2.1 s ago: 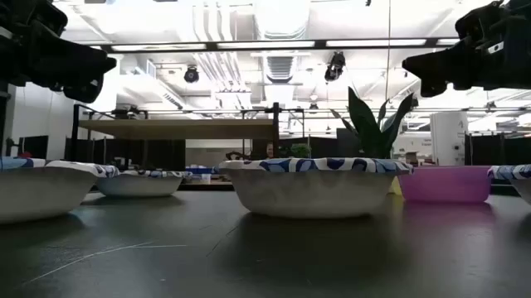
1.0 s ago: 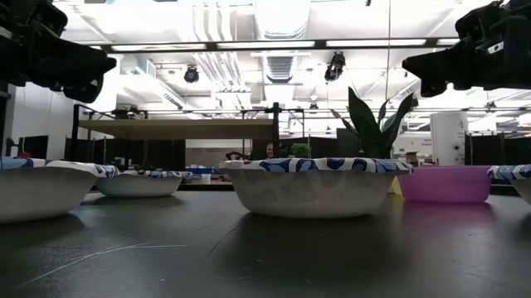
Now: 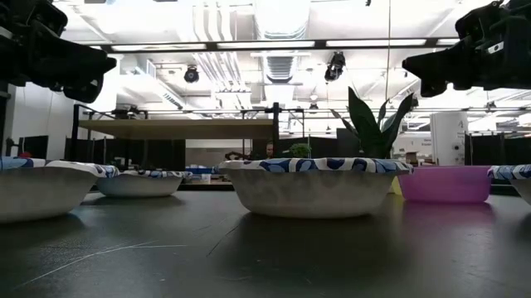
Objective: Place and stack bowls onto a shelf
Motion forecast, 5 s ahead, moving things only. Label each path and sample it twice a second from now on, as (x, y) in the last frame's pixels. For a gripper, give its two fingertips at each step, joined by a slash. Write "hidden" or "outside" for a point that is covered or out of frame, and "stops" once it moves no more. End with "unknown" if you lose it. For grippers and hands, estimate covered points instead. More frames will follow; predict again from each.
right gripper: (402, 62)/(402, 66) (403, 57)/(403, 61) (405, 37)/(402, 44) (382, 27)/(378, 35) (343, 26)/(341, 33) (316, 23)/(317, 29) (315, 82)/(318, 82) (300, 104)/(301, 103) (285, 126)/(283, 124) (283, 143)/(274, 139) (282, 173)/(268, 169)

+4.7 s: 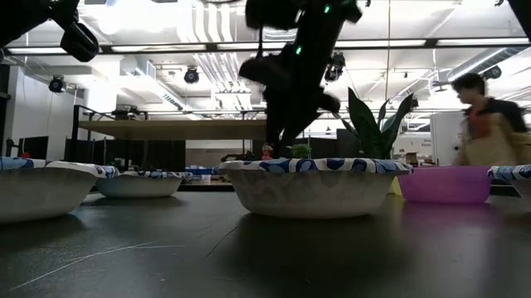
right gripper: (282, 154)/(270, 151) (281, 185)/(267, 181) (275, 176)/(271, 174) (258, 148)/(255, 145) (241, 119)/(239, 116) (228, 97)/(226, 95) (231, 103)/(229, 101) (242, 105)/(240, 102) (253, 107)/(251, 104) (268, 87)/(267, 87) (283, 67)/(283, 69)

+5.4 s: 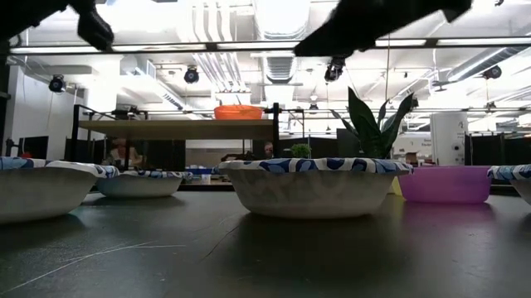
white paper bowl with blue pattern: (139, 184) (139, 184) (139, 184) (139, 184) (139, 184) (139, 184) (143, 182) (153, 172) (173, 119) (170, 41) (146, 92)
left gripper: outside (73, 50)/(99, 50) (62, 87)/(78, 87) (65, 124)/(73, 123) (94, 148)/(100, 145) (124, 172)/(127, 167) (139, 178)/(142, 173) (149, 159)/(151, 156) (164, 83)/(168, 80) (166, 16)/(169, 14) (155, 80)/(157, 77)
right gripper: (295, 50)/(295, 55) (315, 26)/(316, 30) (320, 26)/(321, 30) (320, 30)/(322, 34) (321, 32)/(322, 36) (321, 34)/(323, 38) stops

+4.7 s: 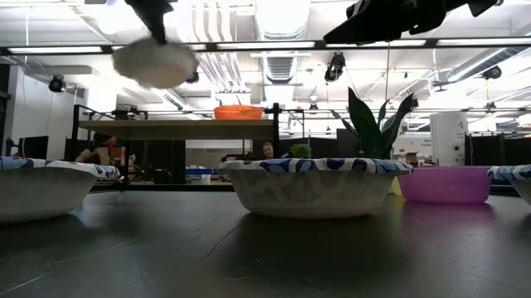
white paper bowl with blue pattern: (155, 63) (139, 111) (149, 113) stops
left gripper: (161, 44)/(164, 41) (151, 103)/(153, 100) (168, 108)/(168, 101) (179, 73)/(180, 68) (190, 38)/(192, 34) outside outside (181, 16)/(179, 21) (164, 16)/(163, 21) (158, 11)/(157, 16) (152, 6)/(151, 11)
right gripper: (323, 37)/(324, 41) (323, 37)/(324, 41) (323, 37)/(324, 41) (323, 37)/(324, 42) (323, 37)/(324, 42) (324, 37)/(326, 43) (341, 63)/(343, 64) (362, 85)/(361, 82) (384, 99)/(374, 92) (397, 135)/(386, 130) (410, 172)/(398, 168)

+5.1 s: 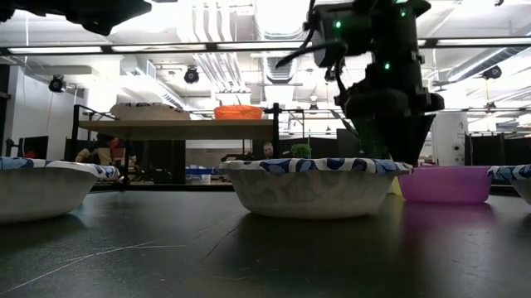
pink plastic bowl: (445, 185) (421, 184) (356, 125) (290, 67) (255, 67) (253, 90) (259, 97) (261, 97) (261, 97) (260, 97) (257, 99)
right gripper: (412, 179)/(400, 175) (410, 177)/(406, 175) (348, 115)/(345, 112) (285, 53)/(284, 50) (248, 54)/(246, 51) (244, 66)/(241, 63) (243, 69)/(241, 65) (244, 70)/(241, 67) (246, 75)/(244, 72) (249, 80)/(246, 78) (247, 83)/(245, 81)

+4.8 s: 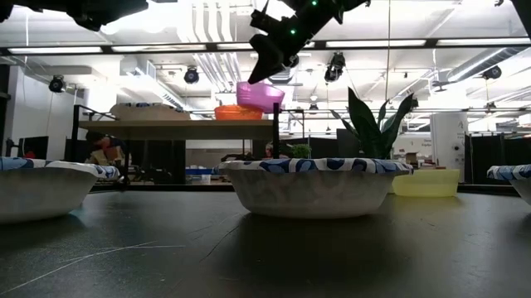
pink plastic bowl: (260, 97) (252, 102) (244, 106) (238, 110) stops
left gripper: (148, 3)/(147, 8) (147, 3)/(147, 8) (147, 3)/(146, 8) (147, 2)/(146, 7) (147, 2)/(147, 7) (155, 7)/(155, 29) (126, 65)/(129, 78) (97, 123)/(103, 127) (68, 180)/(76, 175) (71, 171)/(77, 167) (98, 139)/(102, 136)
right gripper: (251, 84)/(248, 81) (243, 83)/(240, 80) (235, 82)/(233, 79) (227, 75)/(225, 73) (227, 79)/(225, 77) (281, 76)/(280, 73) (289, 76)/(288, 73) (297, 76)/(296, 72) (305, 76)/(304, 72) (308, 80)/(306, 76) (312, 86)/(310, 82)

